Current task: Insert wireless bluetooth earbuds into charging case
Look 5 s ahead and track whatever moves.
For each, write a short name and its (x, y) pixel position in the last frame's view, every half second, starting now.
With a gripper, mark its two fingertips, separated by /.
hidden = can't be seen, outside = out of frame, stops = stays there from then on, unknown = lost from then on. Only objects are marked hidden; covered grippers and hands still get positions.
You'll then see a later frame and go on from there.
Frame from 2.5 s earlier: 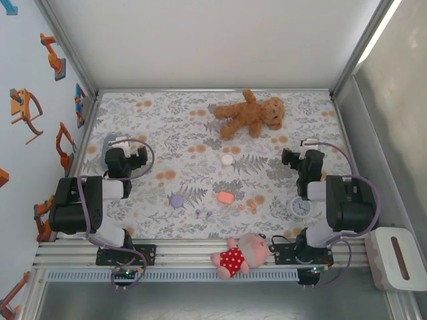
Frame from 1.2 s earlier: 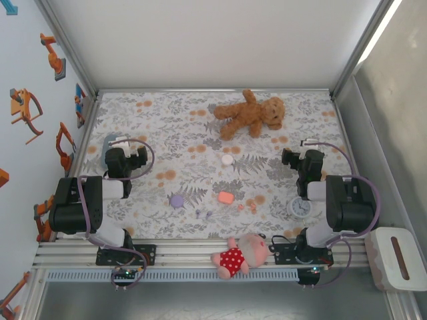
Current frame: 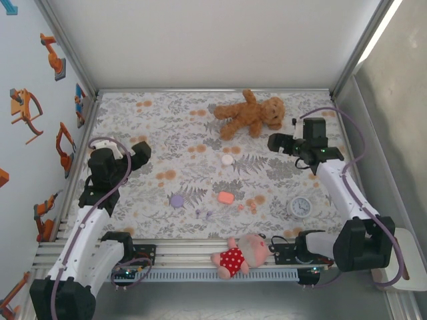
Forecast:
white round charging case: (228, 160) (228, 160) (228, 160) hidden hidden hidden hidden hidden hidden hidden (222, 151)
robot's left gripper: (125, 153)/(144, 143) (143, 172)/(157, 160) (146, 176)/(159, 164) (147, 178)/(160, 165) (147, 180)/(160, 166) (146, 180)/(159, 167) (146, 181)/(159, 168) (146, 181)/(159, 168) (146, 182)/(160, 169) (151, 173)/(164, 162) (180, 160)/(190, 155)
robot's right gripper: (272, 140)/(294, 143) (245, 151)/(268, 150) (223, 159)/(245, 153) (217, 162)/(235, 156) (218, 163)/(233, 158) (220, 163)/(233, 159) (221, 163)/(232, 160) (220, 161)/(231, 158) (220, 161)/(230, 158) (223, 150)/(232, 145) (217, 155)/(224, 144)

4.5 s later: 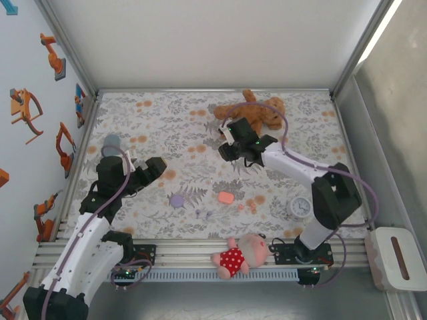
white round charging case: hidden (222, 151) hidden hidden hidden hidden hidden hidden (212, 158) (201, 157) (199, 158)
robot's left gripper: (151, 173)/(164, 162) (179, 160)/(189, 156) (202, 156)/(210, 155) (211, 156)/(218, 155) (212, 157)/(218, 157) (213, 158)/(218, 158) (215, 159)/(219, 159) (216, 159)/(218, 159) (206, 156)/(208, 157) (195, 157)/(197, 160) (196, 159)/(198, 163)
robot's right gripper: (223, 150)/(232, 145) (217, 155)/(224, 144) (216, 159)/(221, 147) (216, 163)/(220, 150) (216, 164)/(220, 151) (215, 165)/(219, 152) (214, 165)/(219, 152) (214, 167)/(220, 149) (212, 171)/(222, 145) (214, 171)/(224, 146) (207, 171)/(215, 148)

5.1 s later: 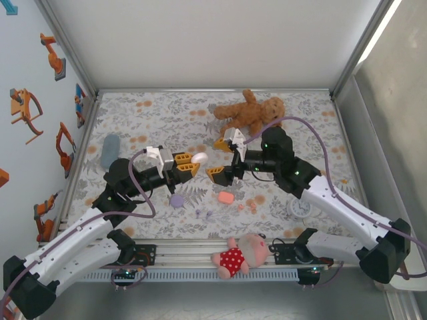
white round charging case: (199, 159) (198, 158) (197, 157) (196, 157) (192, 161) (185, 168) (182, 171) stops
robot's left gripper: (197, 159)/(198, 163) (196, 158)/(198, 163) (195, 158)/(197, 162) (195, 160)/(197, 164) (189, 165)/(191, 169) (181, 172)/(184, 176) (179, 173)/(181, 177) stops
robot's right gripper: (206, 170)/(213, 147) (204, 160)/(211, 139) (202, 155)/(210, 134) (202, 152)/(211, 131) (208, 145)/(221, 128) (210, 152)/(222, 146) (209, 161)/(220, 159) (207, 176)/(217, 173) (206, 176)/(214, 174) (206, 178)/(214, 176) (210, 181)/(218, 178)

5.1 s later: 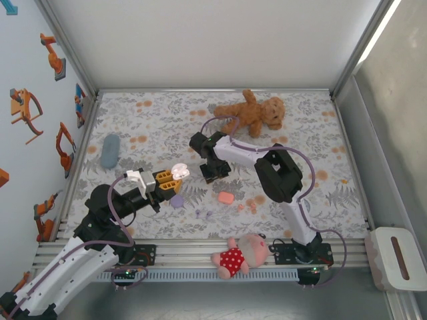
robot's left gripper: (177, 174)/(179, 178) (177, 175)/(180, 179) (177, 175)/(179, 179) (176, 175)/(179, 179) (176, 175)/(178, 178) (176, 174)/(179, 178) (177, 174)/(180, 178) (177, 174)/(180, 178) (178, 175)/(180, 179) (177, 174)/(180, 177) (182, 169)/(185, 172)
robot's right gripper: (211, 181)/(219, 178) (213, 180)/(221, 177) (206, 173)/(214, 170) (207, 177)/(215, 174) (208, 179)/(214, 177) (209, 179)/(214, 177) (210, 179)/(214, 177) (210, 177)/(213, 176) (208, 169)/(212, 168) (207, 145)/(211, 144) (199, 137)/(203, 135)

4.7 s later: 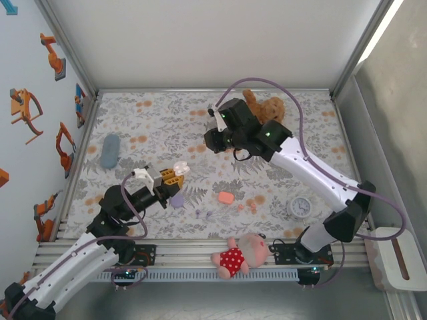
white round charging case: (181, 169) (183, 162) (186, 156) (187, 156) (186, 155) (185, 155) (185, 155) hidden hidden hidden (181, 158)
robot's left gripper: (179, 172)/(181, 175) (184, 167)/(187, 170) (186, 160)/(188, 163) (187, 159)/(189, 162) (186, 159)/(189, 162) (186, 159)/(188, 162) (185, 159)/(188, 162) (185, 159)/(187, 162) (186, 158)/(188, 161) (183, 158)/(186, 161) (178, 162)/(181, 165)
robot's right gripper: (206, 139)/(210, 137) (194, 141)/(198, 139) (186, 153)/(189, 150) (184, 152)/(188, 150) (183, 153)/(186, 150) (182, 154)/(185, 152) (181, 155)/(184, 153) (179, 158)/(184, 155) (176, 156)/(186, 148) (184, 149)/(201, 137) (208, 137)/(231, 130)

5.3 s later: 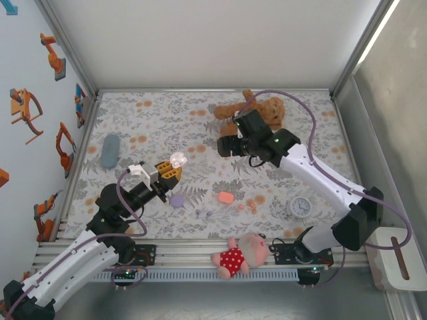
robot's right gripper: (221, 145)/(242, 143) (233, 174)/(249, 172) (233, 179)/(248, 178) (235, 182)/(248, 181) (238, 183)/(249, 182) (236, 179)/(247, 177) (236, 180)/(244, 178) (237, 179)/(242, 179) (237, 179)/(241, 179) (236, 177)/(240, 177) (235, 165)/(239, 165)

